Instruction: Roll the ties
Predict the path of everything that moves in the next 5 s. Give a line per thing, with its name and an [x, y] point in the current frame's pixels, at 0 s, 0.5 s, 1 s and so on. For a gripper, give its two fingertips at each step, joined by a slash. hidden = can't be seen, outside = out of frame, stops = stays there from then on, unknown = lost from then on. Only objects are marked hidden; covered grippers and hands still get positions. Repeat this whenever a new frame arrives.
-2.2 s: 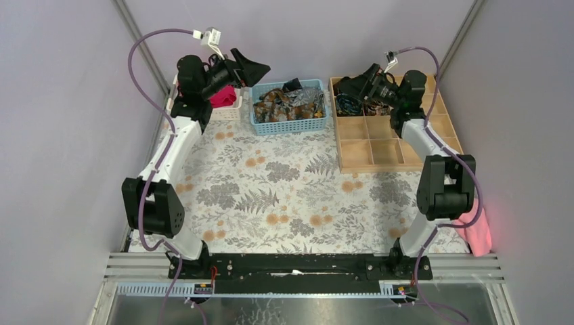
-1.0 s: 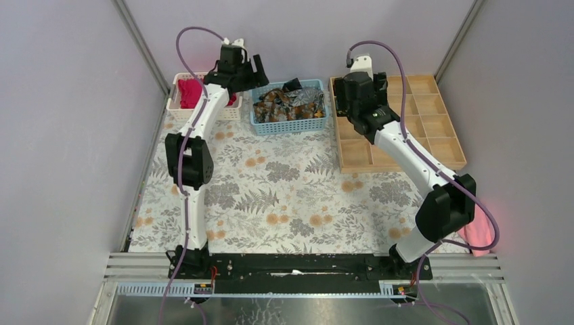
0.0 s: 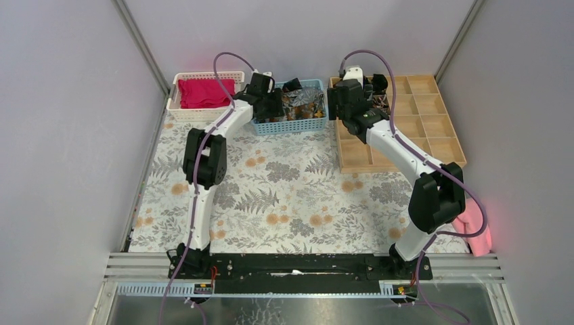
brown floral tie: [279, 107] [280, 106] [284, 103] [286, 94] [294, 87] [286, 84] [278, 80] [271, 77] [268, 81] [266, 89] [267, 104]
robot's left gripper: [267, 114]/[279, 113] [274, 109]/[275, 109] [273, 101]/[274, 101] [283, 74]/[284, 74] [307, 55]/[307, 55] [287, 39]/[287, 40] [267, 13]/[267, 13] outside outside [243, 13]/[253, 11] [240, 17]/[261, 16]
robot's right gripper: [338, 109]/[361, 107] [337, 112]/[354, 110] [336, 115]/[350, 114] [335, 121]/[350, 120] [329, 132]/[346, 131] [320, 129]/[337, 128] [303, 99]/[318, 98] [318, 100]/[333, 100] [316, 98]/[330, 98] [320, 96]/[320, 96] [319, 94]/[319, 94]

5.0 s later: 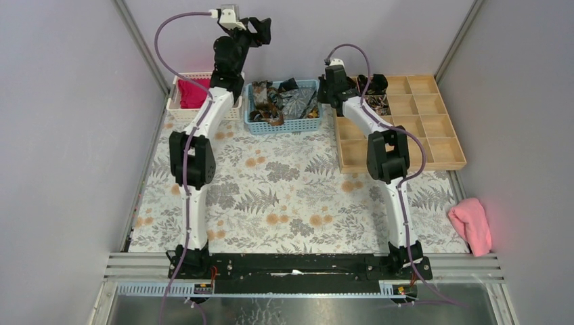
grey patterned tie: [298, 103] [304, 96] [322, 92] [358, 99] [398, 127] [406, 157] [397, 136] [416, 117] [417, 133] [366, 161] [333, 174]
robot's left gripper: [241, 17]/[261, 16] [232, 23]/[254, 22] [264, 66]/[287, 69] [269, 91]/[292, 95] [276, 99]/[300, 105] [285, 106]/[309, 113] [285, 104]/[310, 111] [291, 98]/[316, 104] [282, 96]/[309, 101] [230, 102]/[260, 100] [204, 108]/[235, 102]
robot's right gripper: [319, 96]/[319, 96] [323, 62]/[323, 62] [342, 54]/[342, 54] [392, 63]/[392, 63] [492, 65]/[492, 65] [472, 42]/[472, 42] [451, 38]/[451, 38] [515, 40]/[515, 40] [450, 22]/[450, 22] [329, 79]/[329, 79] [251, 125]/[251, 125]

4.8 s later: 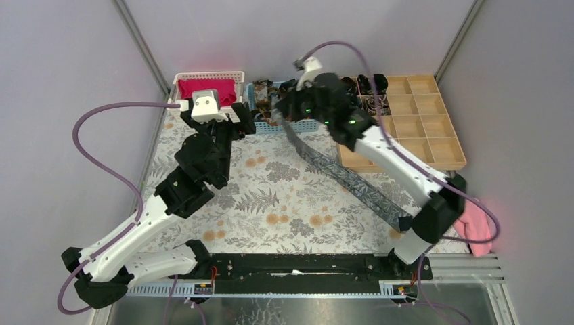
grey patterned tie: [343, 176] [313, 174] [278, 200] [279, 201] [287, 200] [290, 200] [293, 199] stops
robot's left gripper: [216, 107]/[246, 103] [184, 109]/[215, 100] [180, 103]/[213, 94] [179, 105]/[213, 96] [200, 113]/[228, 104] [224, 150]/[238, 146] [223, 167]/[236, 164] [231, 176]/[232, 176] [230, 176]/[230, 176] [234, 187]/[234, 187] [233, 172]/[233, 172]
robot's right gripper: [277, 104]/[277, 104] [227, 142]/[227, 142] [203, 164]/[203, 164] [209, 183]/[209, 183] [234, 200]/[234, 200] [251, 206]/[251, 206] [256, 212]/[264, 208] [269, 206]/[269, 206] [278, 231]/[278, 231] [253, 240]/[253, 240] [235, 229]/[235, 229]

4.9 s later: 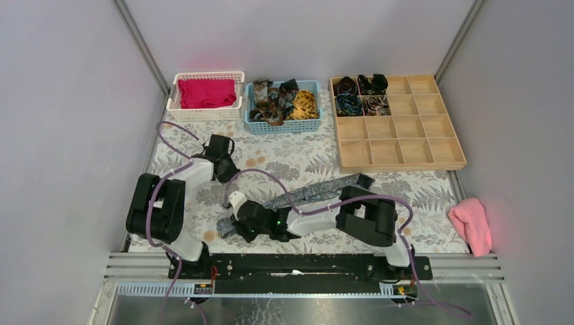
robot's left gripper: [235, 175]/[235, 175] [224, 163]/[224, 163] [219, 165]/[219, 165] [224, 176]/[224, 176] [225, 187]/[225, 187] [226, 185]/[226, 185] [222, 163]/[222, 163] [211, 169]/[211, 169] [226, 162]/[226, 162] [238, 160]/[238, 160] [238, 157]/[238, 157]
robot's right gripper: [238, 232]/[238, 232] [233, 209]/[233, 209] [232, 210]/[232, 210] [230, 214]/[230, 214] [230, 212]/[230, 212] [231, 210]/[231, 210] [247, 197]/[250, 194] [271, 186]/[279, 180] [334, 186]/[352, 186] [369, 194]/[384, 203] [369, 194]/[380, 203]

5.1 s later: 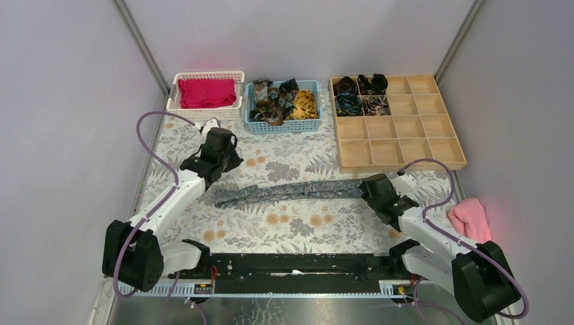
grey patterned tie: [293, 191] [290, 189] [301, 193] [319, 195] [337, 196] stops
robot's left gripper: [238, 158]/[238, 158] [239, 159]/[239, 159] [241, 160]/[241, 160] [247, 161]/[247, 161] [248, 163]/[248, 163] [252, 164]/[252, 164] [271, 172]/[271, 172] [274, 184]/[274, 184] [274, 186]/[274, 186] [273, 183]/[273, 183] [261, 163]/[261, 163]
robot's right gripper: [369, 194]/[379, 203] [366, 189]/[367, 189] [378, 199]/[378, 199] [404, 193]/[404, 193] [422, 190]/[423, 192] [390, 169]/[397, 172] [318, 182]/[318, 182] [272, 206]/[272, 206] [267, 203]/[267, 203] [267, 201]/[267, 201] [279, 197]/[280, 197]

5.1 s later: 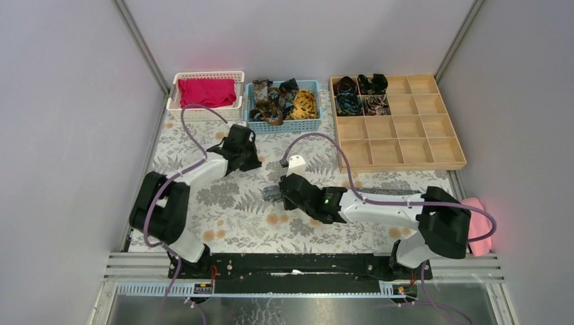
grey patterned tie: [341, 195] [341, 195] [341, 195] [331, 198] [328, 199] [325, 199] [325, 199] [325, 199] [325, 199] [323, 200] [318, 202]
robot's left gripper: [260, 164]/[260, 164] [262, 188]/[262, 188] [261, 185]/[261, 185] [253, 186]/[253, 186] [252, 189]/[252, 189] [247, 185]/[247, 185] [245, 190]/[245, 190] stops
robot's right gripper: [282, 195]/[283, 195] [303, 176]/[303, 176] [305, 185]/[305, 185] [291, 189]/[291, 189] [287, 190]/[296, 188] [292, 191]/[299, 190] [286, 194]/[292, 193] [287, 192]/[294, 192] [289, 194]/[294, 194] [286, 196]/[286, 196] [280, 203]/[280, 203]

